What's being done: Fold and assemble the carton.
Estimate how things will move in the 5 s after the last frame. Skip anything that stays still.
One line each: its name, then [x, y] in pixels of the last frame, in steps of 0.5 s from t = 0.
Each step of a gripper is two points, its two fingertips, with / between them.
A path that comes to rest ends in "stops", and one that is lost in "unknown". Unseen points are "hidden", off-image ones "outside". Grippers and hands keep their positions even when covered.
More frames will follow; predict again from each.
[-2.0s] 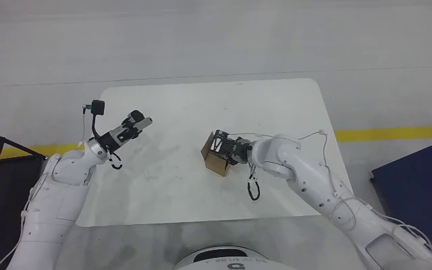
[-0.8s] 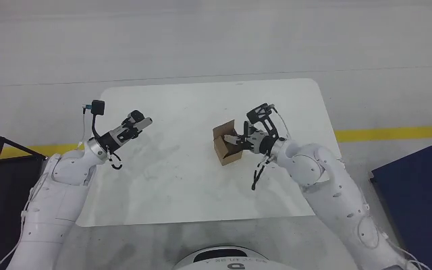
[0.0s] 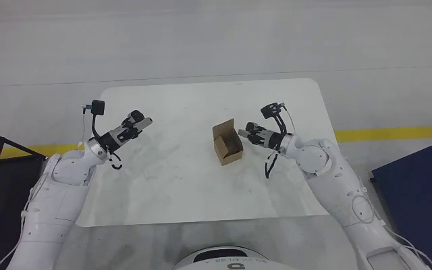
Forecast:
brown cardboard carton: [228, 144] [220, 148] [221, 148] [222, 147] [224, 147] [227, 146] [229, 145] [224, 146] stops
robot's left gripper: [142, 115]/[150, 123] [142, 115]/[150, 123] [142, 115]/[150, 123] [142, 115]/[150, 123] [142, 115]/[150, 123] [142, 115]/[150, 123] [143, 115]/[152, 123] [154, 127]/[174, 144] [178, 133]/[200, 142] [192, 133]/[220, 146] [204, 138]/[227, 149]
robot's right gripper: [236, 132]/[246, 128] [228, 142]/[240, 135] [227, 141]/[237, 134] [226, 141]/[237, 135] [225, 146]/[234, 140] [239, 143]/[239, 142] [234, 145]/[240, 144] [215, 148]/[227, 144] [232, 139]/[248, 133] [232, 141]/[244, 135] [237, 143]/[251, 136]

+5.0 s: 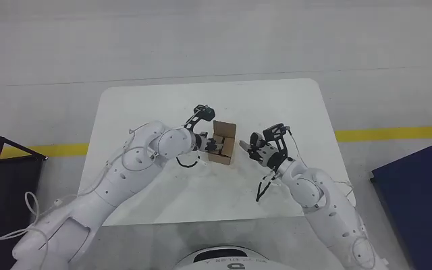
brown cardboard carton: [222, 145] [223, 145] [212, 144] [212, 143] [215, 144] [215, 147] [215, 146] [217, 148] [212, 149] [207, 149] [207, 149]
robot's left gripper: [204, 138]/[227, 149] [214, 143]/[219, 145] [189, 141]/[212, 145] [150, 118]/[174, 115] [190, 117]/[213, 122] [192, 125]/[213, 138] [193, 133]/[214, 149] [195, 134]/[216, 151] [196, 136]/[216, 153] [193, 125]/[212, 138] [175, 131]/[195, 142]
robot's right gripper: [237, 143]/[251, 136] [231, 149]/[251, 135] [223, 163]/[242, 136] [211, 162]/[233, 135] [211, 163]/[231, 138] [219, 158]/[241, 134] [225, 157]/[247, 134] [224, 159]/[247, 133] [219, 155]/[241, 132] [219, 150]/[241, 129] [213, 164]/[225, 140]

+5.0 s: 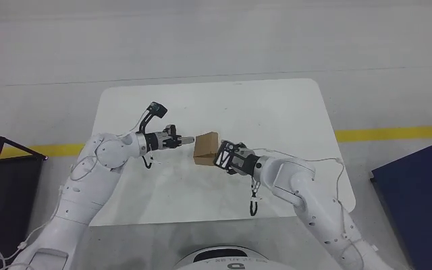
robot's left gripper: [175, 131]/[195, 142] [187, 135]/[205, 146] [199, 136]/[211, 141] [196, 134]/[213, 145] [195, 135]/[214, 145] [195, 135]/[214, 146] [194, 134]/[213, 145] [194, 134]/[213, 145] [193, 134]/[213, 148] [190, 135]/[212, 151] [179, 118]/[193, 123]
robot's right gripper: [213, 164]/[225, 140] [209, 160]/[219, 140] [205, 165]/[214, 142] [206, 166]/[216, 144] [206, 172]/[214, 149] [210, 162]/[220, 144] [212, 155]/[222, 139] [206, 152]/[217, 136] [210, 153]/[221, 136] [216, 154]/[228, 138] [215, 150]/[224, 136]

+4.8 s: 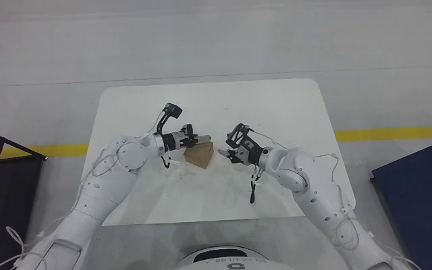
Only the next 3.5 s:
brown cardboard carton: [199, 153] [199, 152] [199, 152] [200, 150] [199, 150] [197, 150] [192, 148] [191, 144]
robot's left gripper: [192, 130]/[211, 140] [135, 112]/[144, 115] [131, 113]/[141, 116] stops
robot's right gripper: [216, 153]/[229, 136] [206, 141]/[206, 141] [197, 143]/[198, 143] [198, 141]/[199, 140] [206, 156]/[206, 155] [206, 152]/[207, 152] [196, 173]/[196, 173] [187, 155]/[187, 155]

